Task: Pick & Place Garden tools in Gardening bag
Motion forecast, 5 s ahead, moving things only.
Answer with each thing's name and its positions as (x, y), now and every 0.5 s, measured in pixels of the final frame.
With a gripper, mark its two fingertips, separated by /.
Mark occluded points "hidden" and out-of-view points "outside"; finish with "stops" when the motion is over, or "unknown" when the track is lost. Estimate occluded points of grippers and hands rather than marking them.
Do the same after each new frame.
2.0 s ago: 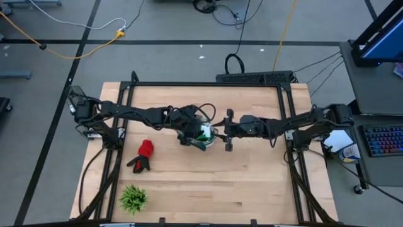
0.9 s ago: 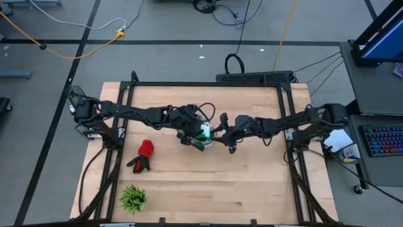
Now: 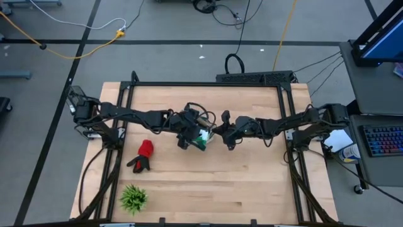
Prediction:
robot's left gripper: (201, 130)/(199, 135) (201, 126)/(199, 132) (205, 120)/(203, 127) (201, 120)/(199, 128) (201, 122)/(199, 129) (206, 131)/(206, 131) (201, 132)/(201, 132) (201, 134)/(201, 134) (199, 130)/(199, 130) (193, 122)/(193, 122) (190, 119)/(190, 119)

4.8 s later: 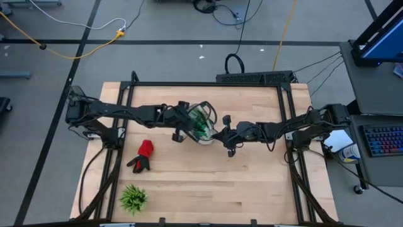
red and black glove: (142, 157) (142, 157) (142, 157) (141, 158) (141, 159) (143, 156) (156, 145) (169, 133) (180, 126) (193, 125) (197, 127)
robot's left gripper: (192, 122)/(192, 122) (180, 119)/(180, 120) (156, 124)/(157, 129) (143, 140)/(147, 145) (142, 149)/(146, 153) (148, 149)/(148, 149) (159, 144)/(159, 144) (173, 133)/(173, 133) (181, 123)/(181, 123) (193, 122)/(193, 122) (202, 123)/(201, 124)

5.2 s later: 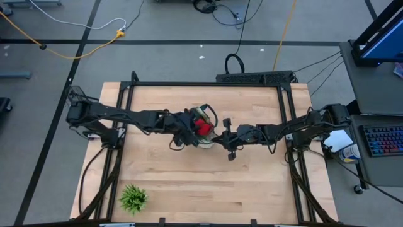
green and cream gardening bag: (199, 127) (198, 125) (198, 126) (197, 127) (198, 128) (198, 128) (203, 126) (204, 126) (205, 126) (206, 125) (208, 124)
red and black glove: (198, 127) (200, 131) (200, 131) (199, 132) (198, 132) (198, 132) (203, 131) (205, 131) (206, 130) stops
robot's left gripper: (200, 127)/(200, 127) (199, 135)/(198, 135) (199, 138)/(199, 139) (205, 139)/(201, 144) (203, 132)/(200, 139) (194, 128)/(192, 131) (196, 130)/(196, 130) (201, 130)/(200, 131) (198, 124)/(197, 126) (196, 130)/(196, 130) (201, 130)/(201, 131)
robot's right gripper: (212, 140)/(212, 140) (212, 136)/(212, 136) (211, 135)/(211, 135) (211, 135)/(211, 135) (211, 135)/(211, 135) (212, 136)/(212, 134) (210, 136)/(210, 134) (210, 133)/(210, 131) (216, 110)/(217, 108) (217, 110)/(217, 110) (216, 115)/(216, 115)

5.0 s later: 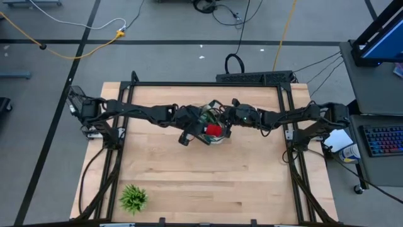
robot's left gripper: (201, 130)/(201, 131) (199, 123)/(199, 123) (192, 123)/(192, 123) (186, 117)/(186, 117) (169, 106)/(169, 106) (152, 104)/(152, 104) (144, 108)/(144, 108) (141, 109)/(141, 109) (147, 112)/(147, 112) (149, 115)/(149, 116) (155, 119)/(155, 119)
robot's right gripper: (216, 115)/(216, 115) (215, 118)/(215, 118) (216, 114)/(216, 114) (219, 117)/(219, 117) (222, 119)/(222, 119) (227, 118)/(227, 118) (230, 119)/(230, 119) (238, 120)/(238, 120) (250, 121)/(250, 121) (252, 123)/(252, 123) (253, 124)/(253, 124)

